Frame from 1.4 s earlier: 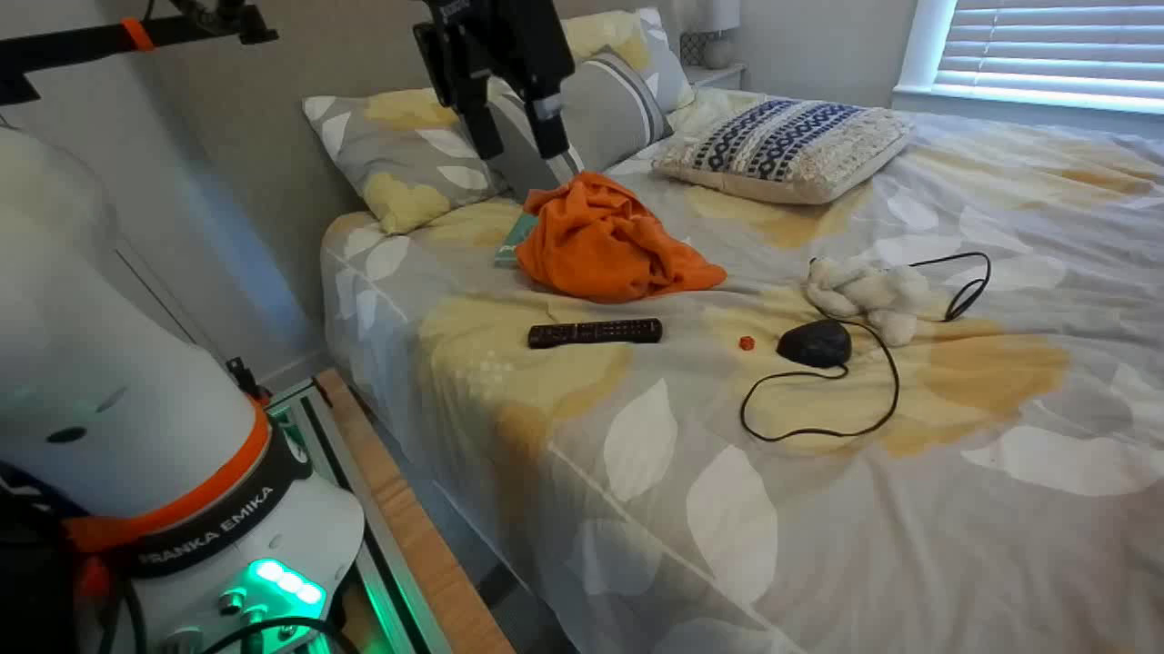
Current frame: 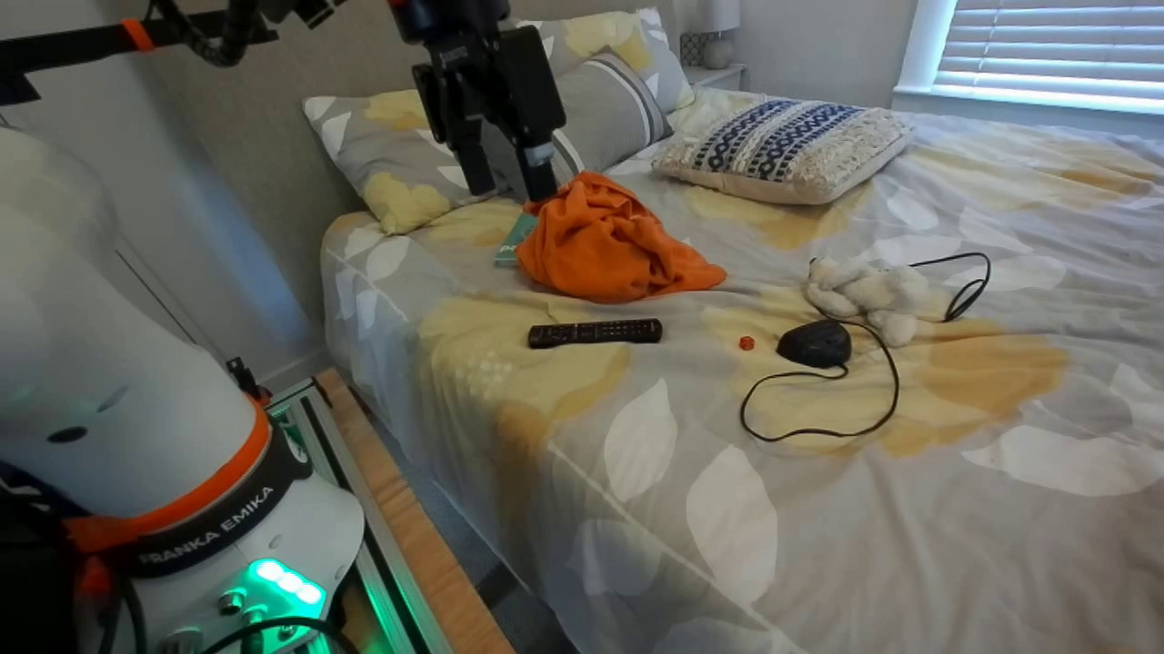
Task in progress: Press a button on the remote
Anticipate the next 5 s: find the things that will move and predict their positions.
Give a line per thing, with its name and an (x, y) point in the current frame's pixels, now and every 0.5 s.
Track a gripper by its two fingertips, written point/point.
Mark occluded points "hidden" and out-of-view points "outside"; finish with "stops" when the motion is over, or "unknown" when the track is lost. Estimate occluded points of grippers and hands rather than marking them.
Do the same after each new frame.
gripper: (542, 198)/(487, 193) (552, 181)/(496, 174) (535, 244)/(489, 223) (557, 282)/(539, 275) (553, 290)/(553, 290) (544, 296)/(544, 296) (550, 293)/(549, 293) (558, 304)/(558, 303) (568, 315)/(568, 315) (573, 320)/(573, 319) (575, 323)/(575, 323)

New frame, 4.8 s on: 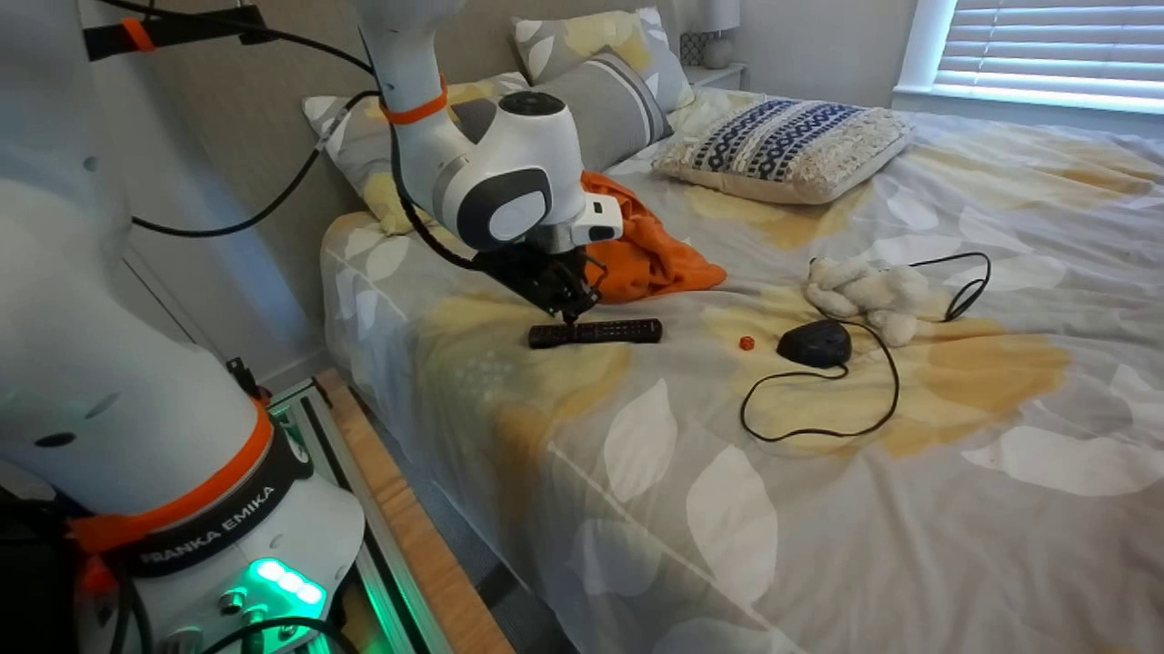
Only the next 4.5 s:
gripper: (575, 322)/(575, 322) (575, 323)/(575, 323) (576, 323)/(576, 322) (574, 324)/(574, 323) (573, 330)/(573, 330) (573, 335)/(573, 335) (574, 336)/(574, 336) (565, 319)/(565, 318) (578, 293)/(557, 285) (609, 242)/(557, 238)

